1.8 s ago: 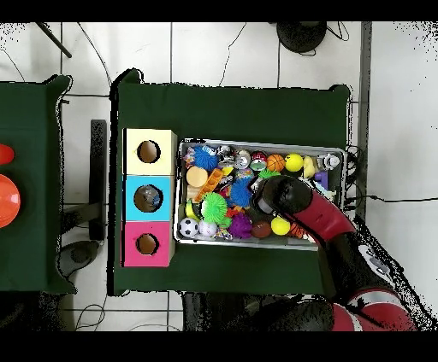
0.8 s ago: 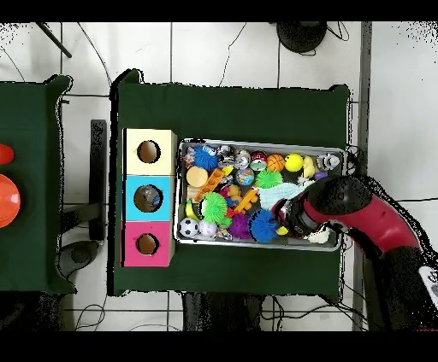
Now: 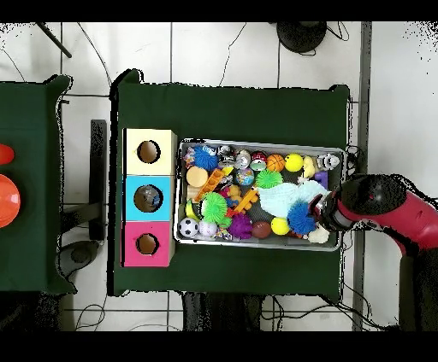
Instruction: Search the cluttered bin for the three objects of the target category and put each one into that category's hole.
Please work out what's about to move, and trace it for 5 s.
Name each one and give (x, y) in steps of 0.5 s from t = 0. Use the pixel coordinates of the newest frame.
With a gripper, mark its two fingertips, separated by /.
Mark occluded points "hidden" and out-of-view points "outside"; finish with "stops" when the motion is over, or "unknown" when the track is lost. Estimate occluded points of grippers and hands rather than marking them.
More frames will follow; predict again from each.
blue spiky ball: (302, 218) (307, 214) (299, 234) (296, 235) (296, 235) (296, 235) (296, 235) (296, 235) hidden (296, 235) (296, 235)
robot gripper: (311, 206)/(314, 224) (323, 195)/(327, 215) (327, 193)/(332, 212) (331, 193)/(336, 210) (307, 189)/(313, 208) (285, 186)/(290, 206) (261, 186)/(265, 205) (230, 190)/(233, 208) (209, 196)/(213, 214) (204, 200)/(210, 218) (206, 204)/(211, 220)

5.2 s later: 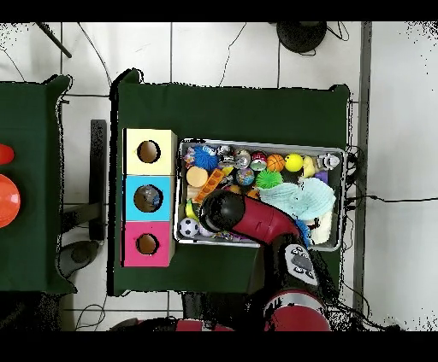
green spiky ball with eyes: hidden (213, 213) (212, 216) (213, 218) (231, 232) (263, 227) (287, 225) (287, 221) (285, 220) (282, 220) (276, 219)
robot gripper: (207, 205)/(211, 221) (209, 204)/(213, 221) (211, 205)/(215, 222) (214, 206)/(218, 223) (234, 214)/(240, 232) (270, 212)/(275, 230) (296, 212)/(300, 230) (301, 208)/(306, 227) (298, 203)/(303, 222) (285, 191)/(289, 210) (263, 182)/(267, 200)

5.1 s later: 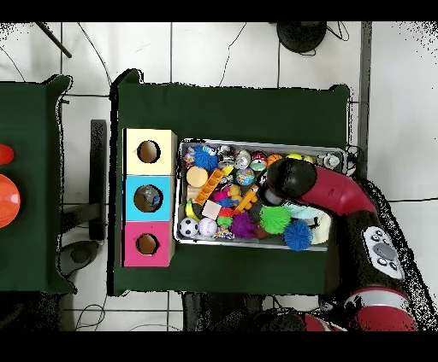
green spiky ball with eyes: (275, 219) (261, 212) (261, 212) (261, 212) (261, 212) (261, 212) (261, 212) (262, 212) hidden hidden hidden
light blue knitted cloth: (296, 199) (296, 199) (296, 199) (296, 199) (296, 199) (296, 199) (296, 199) (296, 199) (303, 198) (310, 196) (317, 194)
green spiky ball: hidden hidden hidden hidden hidden hidden (271, 180) (272, 180) (274, 179) (279, 178) (281, 178)
multicoloured spiky caterpillar: (224, 208) (224, 208) (224, 208) (224, 208) (224, 208) (224, 208) (224, 208) (224, 208) (227, 207) (234, 204) (244, 203)
robot gripper: (259, 180)/(262, 198) (242, 179)/(244, 196) (240, 178)/(244, 195) (238, 179)/(241, 196) (231, 183)/(234, 199) (222, 187)/(226, 202) (219, 191)/(223, 206) (220, 191)/(225, 206) (220, 191)/(225, 206) (229, 190)/(234, 205) (243, 189)/(248, 204)

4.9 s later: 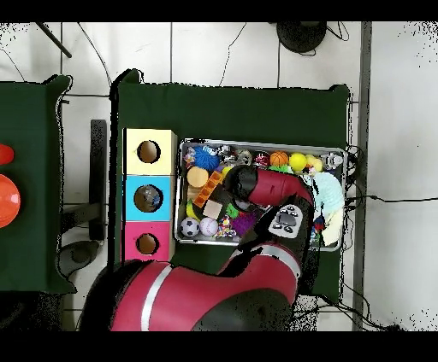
multicoloured spiky caterpillar: (242, 203) (254, 203) (257, 203) (256, 203) (254, 204) (251, 203) (248, 202) (247, 201) hidden (245, 200) (245, 200)
robot gripper: (240, 189)/(244, 204) (257, 189)/(261, 204) (267, 189)/(270, 205) (270, 190)/(273, 206) (270, 194)/(274, 211) (265, 198)/(270, 215) (254, 199)/(259, 215) (237, 195)/(241, 212) (226, 184)/(230, 201) (221, 179)/(226, 195) (216, 177)/(220, 194)

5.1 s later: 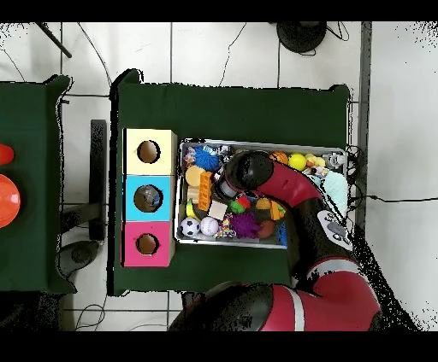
multicoloured spiky caterpillar: (245, 200) (245, 200) (245, 200) (245, 200) (245, 200) (248, 200) (250, 200) (250, 200) (254, 207) (255, 211) (248, 206)
robot gripper: (215, 177)/(219, 193) (216, 176)/(220, 192) (216, 176)/(220, 192) (215, 175)/(220, 190) (218, 174)/(223, 190) (230, 173)/(234, 189) (242, 173)/(246, 189) (244, 173)/(248, 189) (249, 181)/(254, 198) (250, 187)/(256, 204) (242, 192)/(247, 209)

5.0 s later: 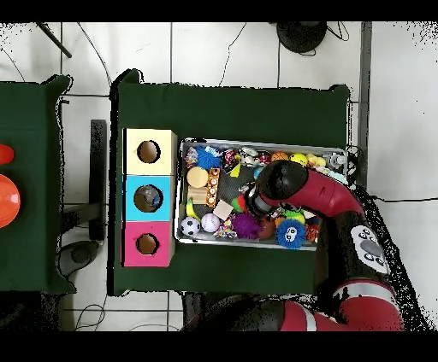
long orange brick: (212, 187) (212, 187) hidden hidden hidden hidden hidden hidden hidden (229, 177) (231, 180)
wooden cube: (222, 210) (222, 210) (223, 210) (224, 211) (224, 211) hidden hidden hidden hidden hidden (243, 201)
small soccer ball: (190, 227) (190, 227) (190, 227) (191, 225) (194, 221) (192, 217) hidden (196, 208) stops
toy banana: (192, 211) (192, 211) (192, 211) (192, 215) (194, 224) stops
robot gripper: (242, 192)/(247, 209) (219, 192)/(224, 208) (197, 195)/(202, 211) (191, 199)/(196, 214) (190, 204)/(196, 218) (185, 204)/(192, 218) (190, 195)/(195, 210) (205, 190)/(209, 205) (218, 187)/(223, 202) (233, 186)/(237, 201) (244, 186)/(248, 201)

